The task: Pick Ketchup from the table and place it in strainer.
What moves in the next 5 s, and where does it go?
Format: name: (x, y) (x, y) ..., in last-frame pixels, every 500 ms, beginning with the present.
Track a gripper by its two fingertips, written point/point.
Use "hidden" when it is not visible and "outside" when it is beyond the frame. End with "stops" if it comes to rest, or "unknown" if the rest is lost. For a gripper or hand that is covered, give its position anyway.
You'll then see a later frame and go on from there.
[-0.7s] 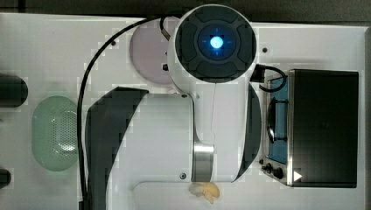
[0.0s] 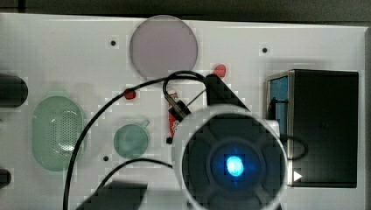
red ketchup bottle: (176, 118) hidden hidden (176, 118) (173, 120) (172, 119) (171, 116) (138, 99) (75, 115) (50, 133) (55, 138)
gripper: (214, 149)/(185, 117) (196, 126)/(168, 110) (195, 129)/(169, 125) (194, 118)/(170, 120) (192, 126)/(170, 129) (185, 126)/(169, 129) (191, 125)/(172, 128) (165, 102)/(141, 106) (83, 121)/(59, 125) (58, 150)/(36, 154) (65, 148)/(40, 150)

